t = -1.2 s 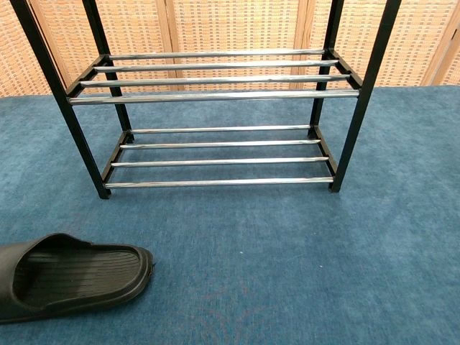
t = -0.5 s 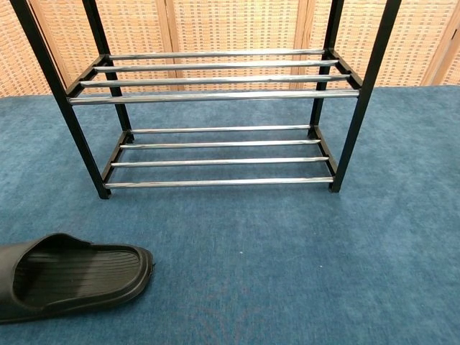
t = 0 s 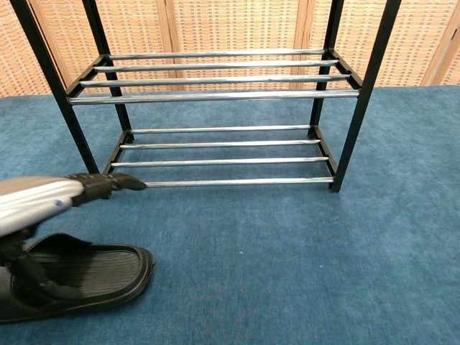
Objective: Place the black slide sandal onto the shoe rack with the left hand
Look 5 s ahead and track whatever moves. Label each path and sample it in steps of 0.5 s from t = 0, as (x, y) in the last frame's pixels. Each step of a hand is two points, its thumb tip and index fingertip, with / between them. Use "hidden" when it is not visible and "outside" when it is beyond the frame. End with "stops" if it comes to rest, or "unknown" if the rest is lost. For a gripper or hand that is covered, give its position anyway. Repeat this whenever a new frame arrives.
black slide sandal: (63, 278) (63, 278) (61, 277) (51, 274) (30, 264) (13, 284) (27, 268) (69, 245) (120, 225) (140, 209) (147, 171)
left robot hand: (83, 295)/(146, 187) (108, 312)/(161, 216) (100, 315)/(146, 229) (85, 310)/(129, 242) (37, 302)/(97, 236) (0, 318)/(61, 268) (0, 324)/(66, 309) (26, 310)/(106, 322) (78, 280)/(156, 297) (105, 262)/(178, 276) (123, 221)/(191, 229)

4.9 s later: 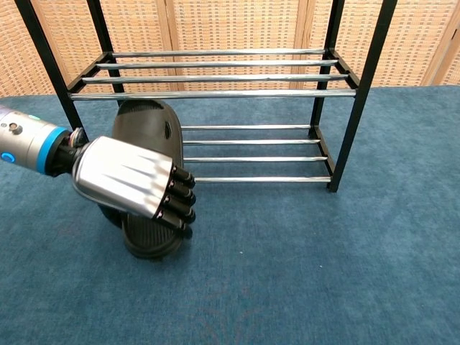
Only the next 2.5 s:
black slide sandal: (147, 178) (147, 147) (149, 144) (153, 149) stops
left robot hand: (122, 227)/(190, 236) (127, 197)/(191, 201) (122, 183)/(187, 190) (116, 177)/(183, 185) (103, 195)/(174, 197) (45, 210)/(110, 176)

